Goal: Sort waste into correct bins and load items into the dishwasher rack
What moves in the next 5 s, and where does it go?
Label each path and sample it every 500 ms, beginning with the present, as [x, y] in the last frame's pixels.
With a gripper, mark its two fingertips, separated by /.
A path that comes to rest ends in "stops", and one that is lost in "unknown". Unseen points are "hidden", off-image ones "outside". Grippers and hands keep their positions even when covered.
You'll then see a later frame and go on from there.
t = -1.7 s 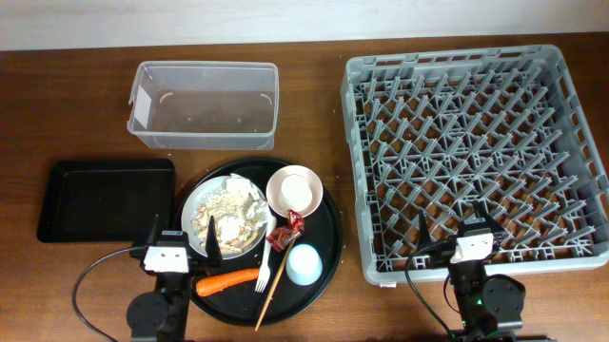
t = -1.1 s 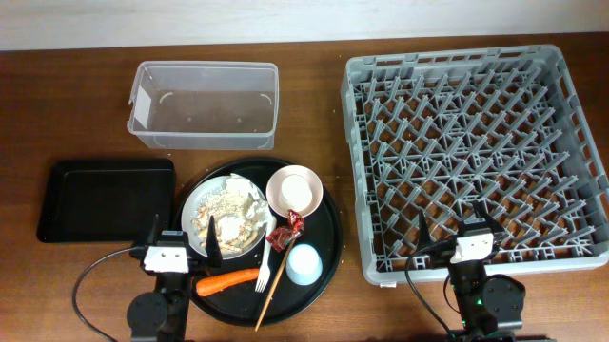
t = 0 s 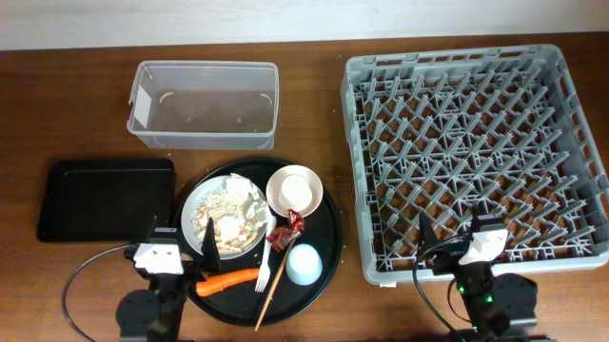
small crumpled napkin: [229, 228] [229, 228] [229, 228] [229, 228] [241, 143] [248, 135] stops
crumpled white napkin: [239, 187] [239, 187] [239, 187] [239, 187] [239, 187] [239, 187] [240, 132] [244, 125] hidden hidden [245, 113]
crumpled white napkin: [256, 209] [256, 209] [256, 209] [256, 209] [256, 209] [256, 209] [256, 209] [256, 209] hidden hidden [205, 131]
robot's left gripper: [157, 218]/[210, 220] [160, 203]/[213, 207] [214, 231]/[238, 228] [226, 233]/[226, 233] [219, 100]/[220, 100] [216, 179]/[254, 176] [232, 146]/[232, 146] [208, 141]/[252, 140] [243, 218]/[264, 219] [252, 144]/[252, 144] [202, 149]/[248, 147]
robot's right gripper: [423, 214]/[472, 208] [417, 226]/[464, 224] [427, 230]/[476, 237] [427, 230]/[476, 237] [427, 230]/[476, 237] [427, 230]/[476, 237] [427, 230]/[476, 237] [427, 231]/[476, 238] [427, 231]/[476, 238] [427, 231]/[476, 238] [422, 228]/[470, 235]

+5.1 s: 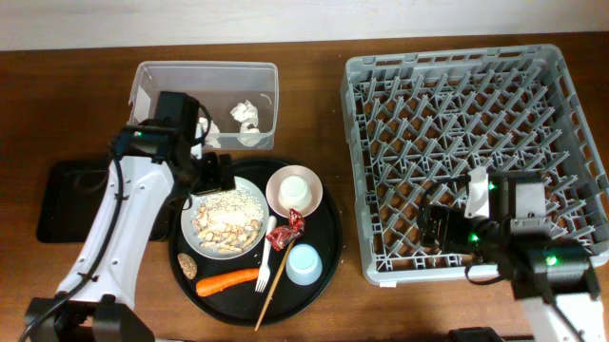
white cup: [295, 191] hidden [295, 191] [384, 116] [461, 158] [537, 200] [552, 208] stops
light blue cup: [304, 264] [304, 264] [304, 264] [304, 264] [304, 264] [304, 264] [304, 264] [400, 211] [553, 139] [558, 157] hidden
robot's left gripper: [186, 186]/[235, 178] [146, 230]/[193, 206] stops
robot's right gripper: [419, 223]/[466, 228] [276, 197]/[315, 174] [278, 197]/[307, 183] [386, 120]/[417, 117] [561, 190]/[583, 209] [449, 165]/[489, 176] [285, 273]/[319, 247] [317, 219]/[343, 207] [563, 134]/[587, 148] [570, 137]/[594, 152] [466, 161]/[509, 179]

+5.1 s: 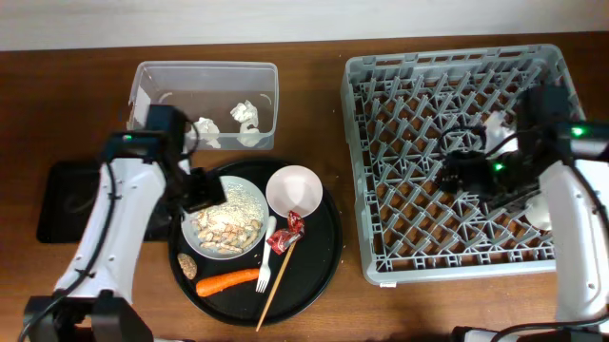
red foil wrapper: [286, 234] hidden hidden hidden [222, 104] stops
pink bowl: [294, 192] [294, 192] [294, 192] [294, 192] [294, 192] [294, 192] [294, 192] hidden hidden [561, 93] [545, 99]
robot's left gripper: [162, 223]/[209, 203] [279, 226]/[322, 223] [290, 227]/[290, 227] [223, 91]/[227, 90] [165, 191]/[218, 181] [137, 228]/[188, 210] [123, 255]/[170, 226] stops
robot's right gripper: [439, 182]/[482, 195] [425, 209]/[470, 218] [425, 209]/[470, 217] [425, 210]/[471, 218] [424, 210]/[472, 219] [294, 201]/[334, 182] [308, 193]/[332, 187] [323, 195]/[323, 195] [575, 68]/[575, 68] [572, 102]/[573, 102] [555, 100]/[556, 100]

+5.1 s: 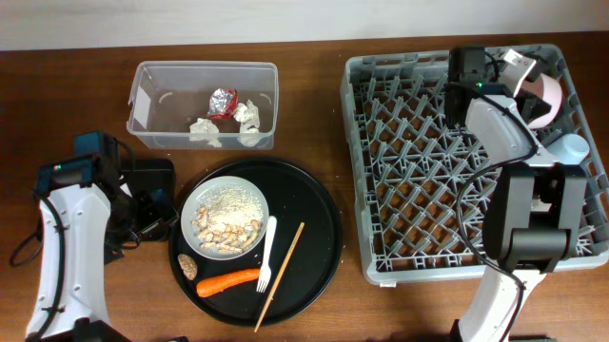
white cup: [552, 208] [552, 208] hidden hidden [554, 196] [554, 196] hidden hidden hidden hidden hidden
light blue cup: [562, 157] [562, 157] [562, 157] [562, 155] [553, 146] [552, 147] [553, 161] [554, 166] stops
pink bowl: [540, 101] [518, 104] [528, 105] [536, 106] hidden [487, 125] [490, 130] stops
robot's left gripper: [127, 254]/[172, 225] [126, 253]/[172, 224] [128, 253]/[173, 224] [128, 252]/[174, 223] [128, 252]/[174, 223] [128, 249]/[173, 219] [128, 249]/[173, 220] [237, 236]/[279, 240] [258, 268]/[287, 274] [281, 257]/[311, 265] [267, 204]/[303, 216]
robot's right gripper: [549, 109]/[549, 109] [487, 111]/[514, 116] [500, 91]/[528, 100] [545, 127]/[545, 127] [477, 142]/[512, 143] [399, 249]/[406, 248] [381, 217]/[397, 214] [403, 195]/[452, 197] stops

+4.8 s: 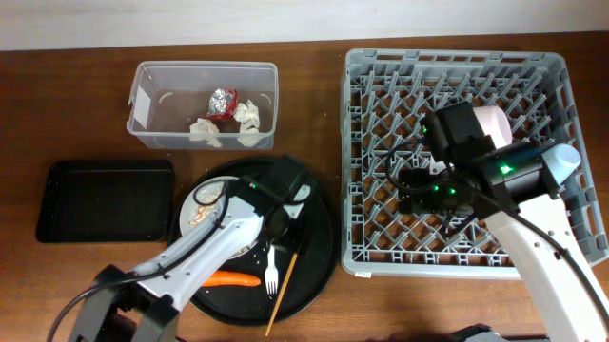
grey plate: [224, 218] [224, 218] [224, 218] [225, 215] [226, 212] [220, 218] [213, 222] [207, 206] [164, 201] [133, 198] [129, 177]
rice and food scraps: [226, 220] [226, 220] [226, 220] [227, 218] [227, 215] [221, 221] [213, 224] [207, 207] [165, 205] [131, 207] [123, 201]
round black tray: [253, 241] [253, 241] [253, 241] [253, 241] [253, 241] [247, 246] [241, 251] stops
white plastic fork: [271, 256] [271, 256] [271, 256] [270, 264] [269, 273] [266, 276] stops
carrot: [227, 278] [227, 278] [227, 278] [227, 278] [226, 277] [223, 285] [221, 294] stops
robot's left gripper: [281, 239]/[313, 249] [255, 205]/[289, 206] [267, 216]/[286, 217] [273, 215]/[274, 215] [269, 221]/[275, 221] [267, 225]/[271, 225] [249, 230]/[249, 230] [256, 219]/[256, 219] [203, 193]/[203, 193] [170, 181]/[170, 181] [161, 154]/[161, 154]

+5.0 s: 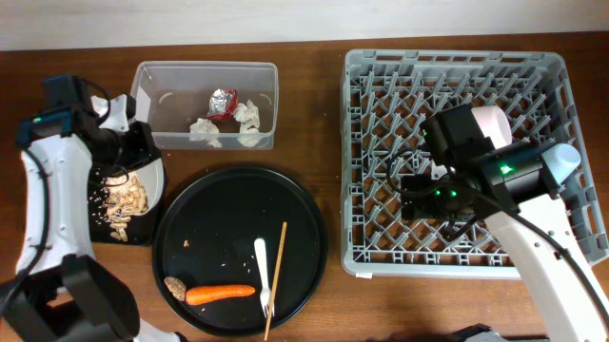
grey plate: [129, 177] [120, 169] [131, 161] [194, 189] [258, 218] [270, 224] [270, 224] [268, 224] [284, 187] [406, 116] [460, 101]
robot's left gripper: [161, 154]/[161, 154] [130, 148]/[130, 148] [125, 155]/[125, 155] [231, 181]/[231, 181] [279, 236]/[301, 244] [166, 221]/[200, 209] stops
robot's right gripper: [408, 204]/[455, 206] [409, 206]/[454, 207] [409, 206]/[454, 208] [409, 207]/[455, 208] [405, 206]/[459, 208] [299, 232]/[342, 215] [292, 236]/[321, 234] [299, 232]/[315, 234] [312, 222]/[312, 222] [499, 101]/[500, 102] [471, 115]/[472, 115]

